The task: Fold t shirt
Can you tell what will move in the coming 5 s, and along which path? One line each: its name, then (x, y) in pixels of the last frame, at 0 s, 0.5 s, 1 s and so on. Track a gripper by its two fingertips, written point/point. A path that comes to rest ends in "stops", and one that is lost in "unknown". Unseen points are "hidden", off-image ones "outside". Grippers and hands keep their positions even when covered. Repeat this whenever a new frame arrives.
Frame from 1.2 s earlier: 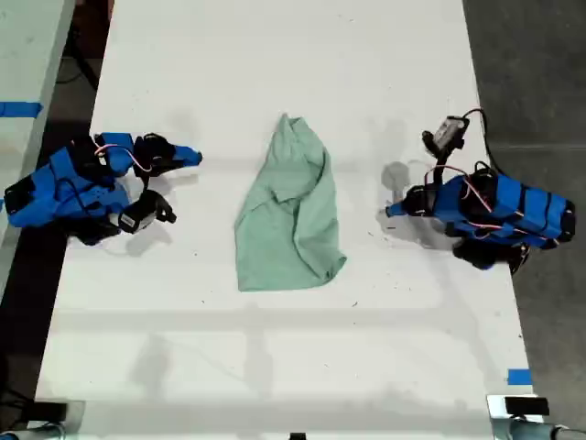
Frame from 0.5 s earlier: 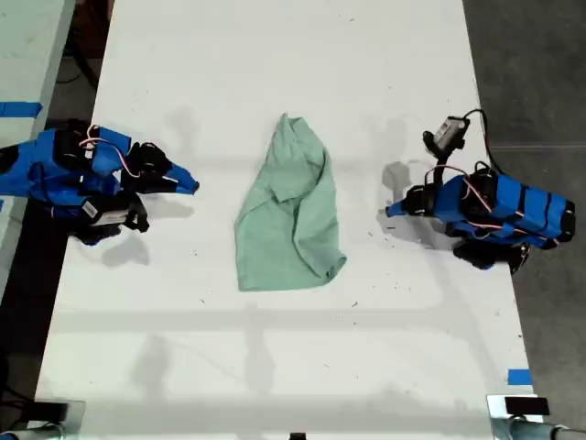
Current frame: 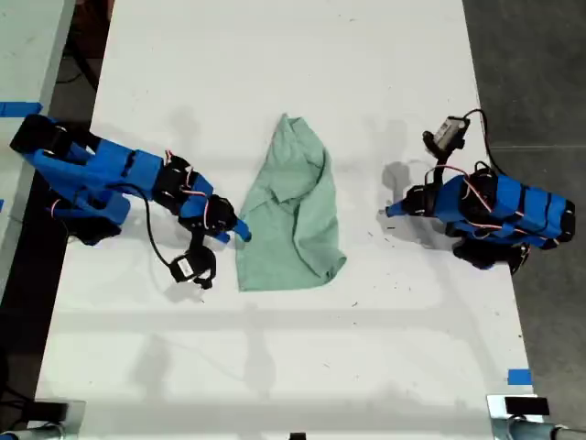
green t-shirt: (289, 214) (286, 216) (283, 216) (277, 214) (281, 209) (285, 205) stops
robot's left gripper: (240, 242)/(251, 240) (245, 248)/(257, 246) (229, 239)/(229, 239) (254, 228)/(254, 228) (296, 225)/(308, 226) (269, 182)/(270, 181) (202, 147)/(202, 147) (191, 147)/(191, 147) stops

